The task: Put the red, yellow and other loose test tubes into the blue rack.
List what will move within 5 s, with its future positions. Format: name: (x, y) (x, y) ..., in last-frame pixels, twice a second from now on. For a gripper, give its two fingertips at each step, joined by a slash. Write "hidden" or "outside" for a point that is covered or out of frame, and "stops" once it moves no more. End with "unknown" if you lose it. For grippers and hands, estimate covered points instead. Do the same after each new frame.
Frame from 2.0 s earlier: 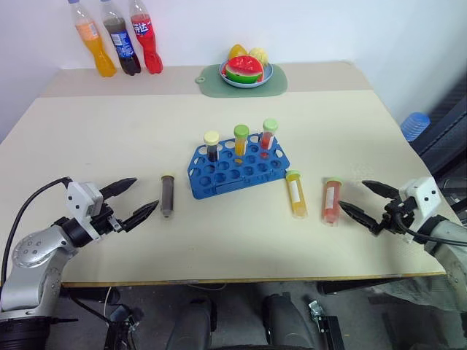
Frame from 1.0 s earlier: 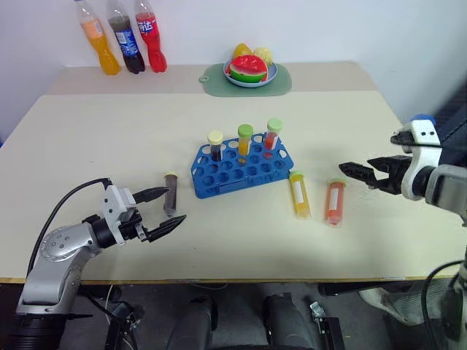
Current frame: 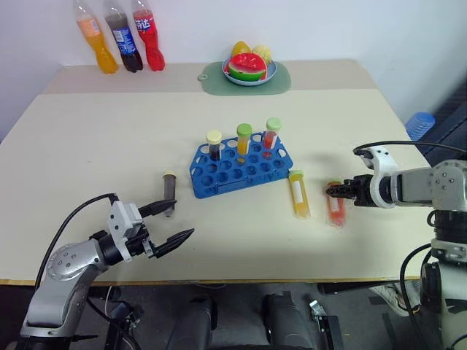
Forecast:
red test tube with green cap: (336, 203) (310, 163) (271, 147) (276, 143) (281, 144) (279, 157) stops
yellow test tube with green cap: (297, 194) (297, 194) (297, 194) (297, 194) (297, 194) (297, 194) (297, 194) (306, 194) (295, 185) (255, 164) (243, 151)
left gripper: (177, 201)/(195, 229) (177, 193)/(196, 220) (176, 189)/(196, 214) (172, 190)/(193, 215) (172, 189)/(193, 214) (174, 187)/(196, 212) (185, 186)/(206, 211) (188, 194)/(209, 219) (187, 196)/(209, 220) (184, 190)/(205, 214) (178, 189)/(200, 213)
right gripper: (330, 188)/(325, 192) (313, 149)/(299, 155) (281, 133)/(264, 137) (286, 130)/(269, 132) (290, 131)/(274, 133) (287, 128)/(260, 144) (317, 165)/(292, 182) (305, 178)/(295, 185) (288, 173)/(281, 177) (254, 148)/(240, 156) (246, 135)/(230, 142)

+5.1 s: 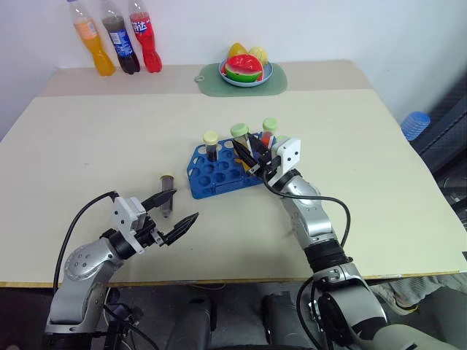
yellow test tube with green cap: (244, 149) (241, 153) (246, 163) (249, 163) (252, 163) (252, 163) (253, 163) stops
dark test tube with cream cap: (168, 195) (168, 195) (168, 195) (168, 195) (169, 195) (169, 193) (175, 180) (215, 149) (233, 161) (234, 162) (229, 161)
left gripper: (177, 190)/(199, 213) (171, 187)/(194, 209) (161, 177)/(182, 191) (159, 179)/(168, 179) (164, 180)/(185, 180) (169, 179)/(182, 180) (176, 165)/(184, 168) (207, 137)/(224, 142) (225, 149)/(242, 157) (227, 152)/(243, 160) (222, 151)/(239, 158)
right gripper: (248, 133)/(232, 140) (247, 135)/(229, 144) (264, 150)/(239, 173) (282, 182)/(269, 215) (282, 187)/(272, 224) (283, 189)/(273, 227) (285, 185)/(274, 220) (289, 183)/(277, 217) (304, 187)/(290, 220) stops

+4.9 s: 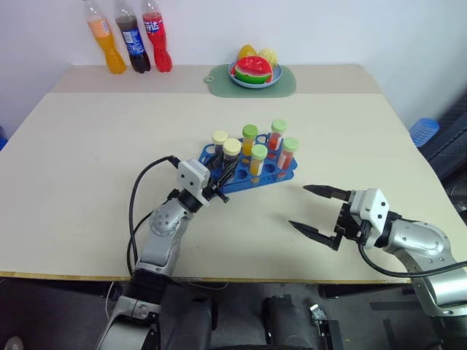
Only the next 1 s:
dark test tube with cream cap: (230, 161) (228, 160) (232, 172)
left gripper: (223, 151)/(239, 158) (220, 149)/(238, 155) (225, 166)/(240, 173)

